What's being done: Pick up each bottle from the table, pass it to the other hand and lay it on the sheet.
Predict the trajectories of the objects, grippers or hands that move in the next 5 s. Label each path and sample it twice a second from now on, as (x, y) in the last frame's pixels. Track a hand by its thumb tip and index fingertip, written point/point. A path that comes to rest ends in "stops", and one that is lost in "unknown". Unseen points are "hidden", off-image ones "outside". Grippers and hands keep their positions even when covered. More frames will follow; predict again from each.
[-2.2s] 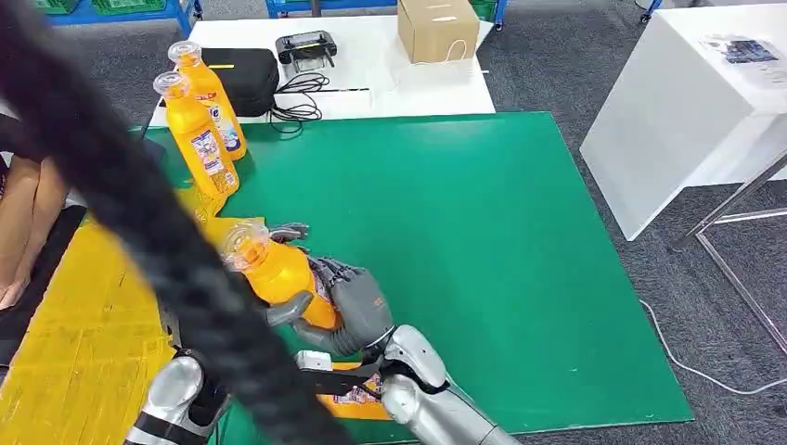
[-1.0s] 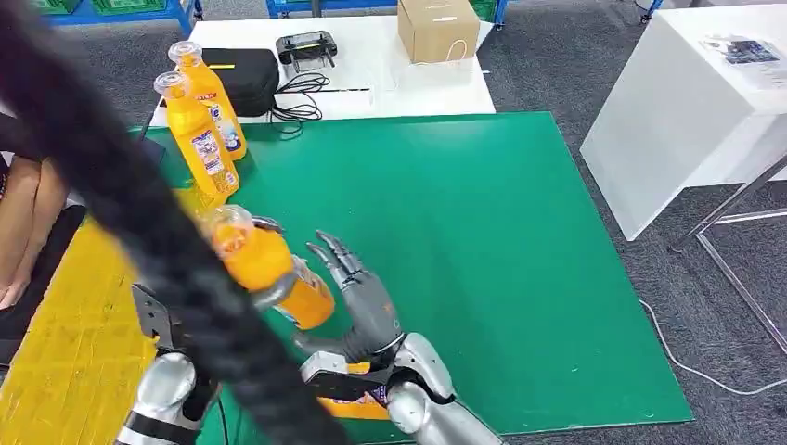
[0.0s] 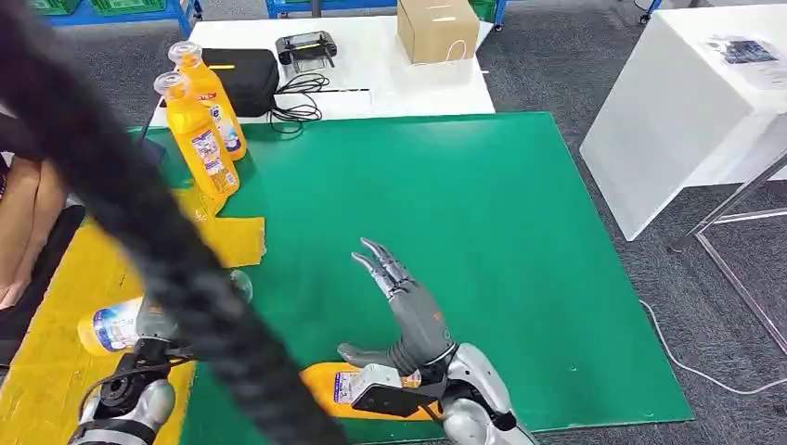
orange detergent bottle: (159, 313) (170, 300) (171, 298) (170, 302) (171, 301) (171, 301) (171, 301) (172, 301) (168, 264) (149, 175) (149, 140)
orange detergent bottle: (362, 391) (362, 391) (362, 391) (369, 377) (376, 355) (383, 336) (390, 326) (397, 314) (405, 303) (402, 284) (399, 243)
left robot hand: (197, 334)/(166, 270) (252, 322)/(209, 259) (248, 318)/(211, 253) (229, 314)/(180, 252) (206, 311)/(129, 246) (198, 313)/(120, 256) (197, 313)/(120, 260) (199, 315)/(127, 260) (209, 307)/(147, 258) (241, 320)/(193, 260) (307, 341)/(276, 253)
right robot hand: (338, 349)/(352, 254) (325, 381)/(320, 285) (351, 419)/(303, 366) (365, 410)/(320, 357) (369, 389)/(323, 333) (379, 368)/(342, 312) (392, 356)/(361, 295) (405, 343)/(381, 285) (412, 330)/(397, 280) (403, 315)/(401, 260) (394, 282)/(417, 230)
person's right hand: (25, 285)/(2, 307) (27, 283)/(5, 309) (27, 283)/(5, 309) (27, 283)/(5, 309) (27, 283)/(5, 309) (41, 173)/(50, 188) (67, 162)/(88, 173) (98, 209)/(115, 229) (125, 245)/(146, 268) (133, 182)/(172, 184) (118, 133)/(162, 118)

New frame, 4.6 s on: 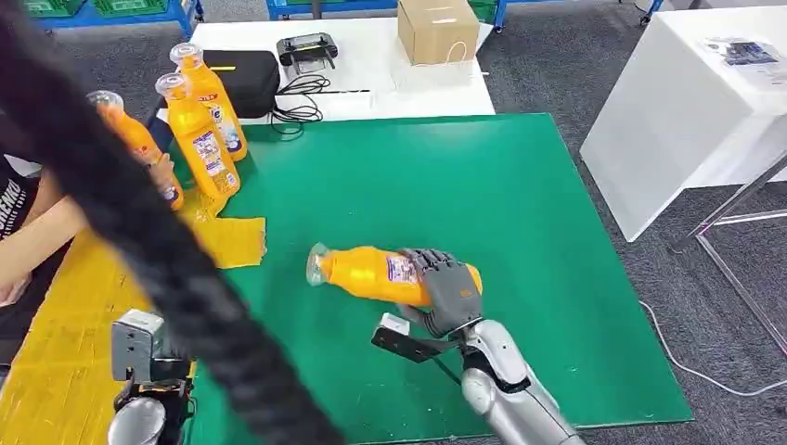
orange detergent bottle: (143, 157) (150, 135) stops
orange detergent bottle: (398, 275) (400, 235) (334, 274) (298, 304) (286, 315) (278, 311) (270, 302) (262, 293) (189, 271) (157, 284) (147, 304)
left robot hand: (252, 334)/(209, 262) (321, 343)/(293, 251) (329, 339)/(300, 248) (322, 343)/(305, 250) (312, 346)/(309, 264) (302, 337)/(303, 268) (292, 324)/(289, 263) (281, 310)/(275, 257) (219, 291)/(190, 238) (188, 309)/(151, 245) (197, 342)/(149, 267)
right robot hand: (398, 309)/(401, 252) (393, 275)/(421, 225) (351, 314)/(352, 253) (316, 348)/(305, 278) (301, 362)/(287, 289) (299, 364)/(286, 288) (300, 366)/(290, 284) (301, 368)/(293, 280) (304, 362)/(312, 271) (348, 338)/(379, 238) (406, 315)/(447, 229)
person's right hand: (133, 163)/(170, 161) (114, 125)/(160, 107) (63, 157)/(90, 160) (33, 171)/(52, 184) (20, 174)/(40, 182) stops

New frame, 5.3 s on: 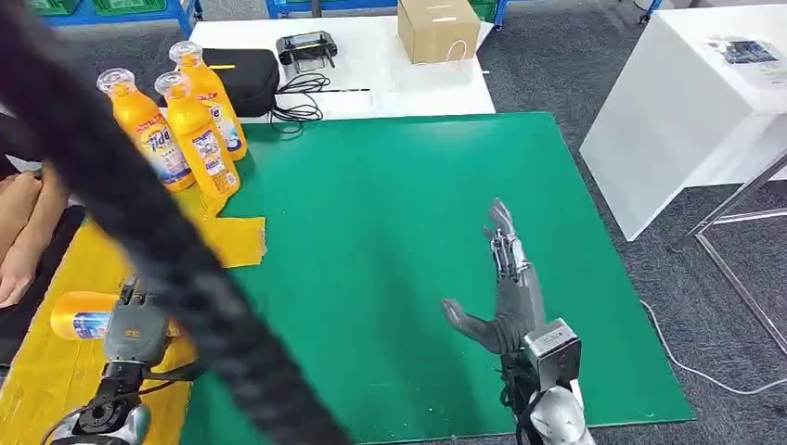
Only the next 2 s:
orange detergent bottle: (141, 316) (149, 308) (160, 298) (161, 291) (161, 289)
left robot hand: (207, 363)/(150, 280) (202, 347)/(136, 278) (193, 326)/(112, 272) (236, 383)/(184, 302) (248, 403)/(207, 319)
right robot hand: (443, 302)/(486, 229) (443, 329)/(487, 257) (445, 354)/(492, 284) (448, 375)/(491, 311) (445, 375)/(488, 317)

